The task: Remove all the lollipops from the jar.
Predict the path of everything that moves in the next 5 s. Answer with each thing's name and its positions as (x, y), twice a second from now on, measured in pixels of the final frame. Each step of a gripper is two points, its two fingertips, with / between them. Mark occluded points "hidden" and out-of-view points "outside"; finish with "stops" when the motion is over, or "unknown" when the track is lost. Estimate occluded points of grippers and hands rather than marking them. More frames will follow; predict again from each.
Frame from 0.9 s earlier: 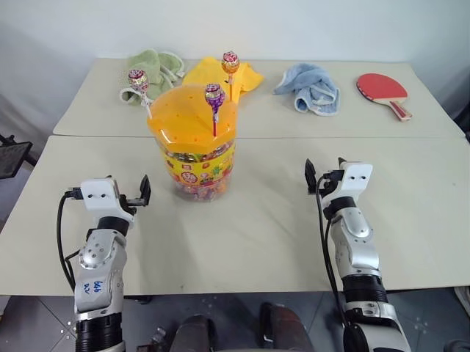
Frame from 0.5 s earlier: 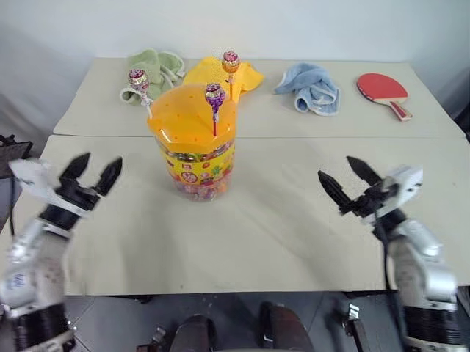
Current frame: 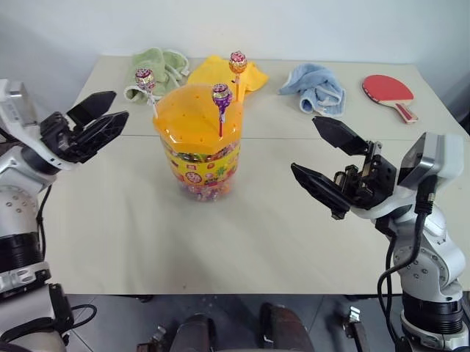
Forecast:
purple lollipop with red stick: (222, 101) (217, 101) (219, 102) (208, 103) (215, 101) (215, 101) (211, 101) (212, 102) (211, 103) (301, 117) (352, 181)
orange lollipop with orange stick: (238, 69) (234, 68) (236, 68) (222, 69) (231, 69) stops
left gripper: (116, 92)/(128, 112) (144, 95)/(154, 107) (135, 97)/(138, 100) (65, 93)/(67, 96) (85, 191)/(88, 194) (104, 163)/(117, 177) (111, 123)/(121, 143) (104, 109)/(110, 136) (106, 109)/(112, 141) (139, 132)/(144, 173) (154, 148)/(156, 193)
right gripper: (292, 164)/(313, 118) (278, 164)/(301, 121) (277, 167)/(299, 120) (269, 186)/(284, 131) (261, 216)/(266, 162) (273, 213)/(283, 166) (256, 162)/(269, 118) (201, 145)/(217, 107) (203, 123)/(206, 117) (295, 133)/(297, 129) (350, 193)/(353, 190)

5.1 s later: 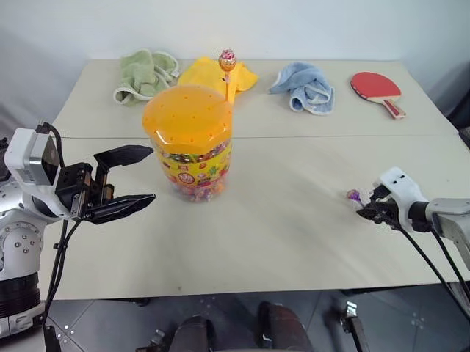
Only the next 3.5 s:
orange lollipop with orange stick: (228, 67) (228, 67) (227, 67) (221, 67) (296, 1) (379, 174) (386, 197) hidden
left gripper: (154, 150)/(156, 196) (104, 108)/(111, 140) (89, 104)/(98, 125) (98, 107)/(107, 129) (127, 105)/(133, 138) (170, 170)/(166, 211) (163, 176)/(165, 213) (133, 177)/(151, 204)
right gripper: (356, 212)/(360, 209) (300, 135)/(317, 107) (222, 92)/(244, 72) (211, 89)/(219, 81) (277, 13)/(281, 8) (373, 188)/(379, 184) (367, 212)/(382, 196) (325, 195)/(338, 156)

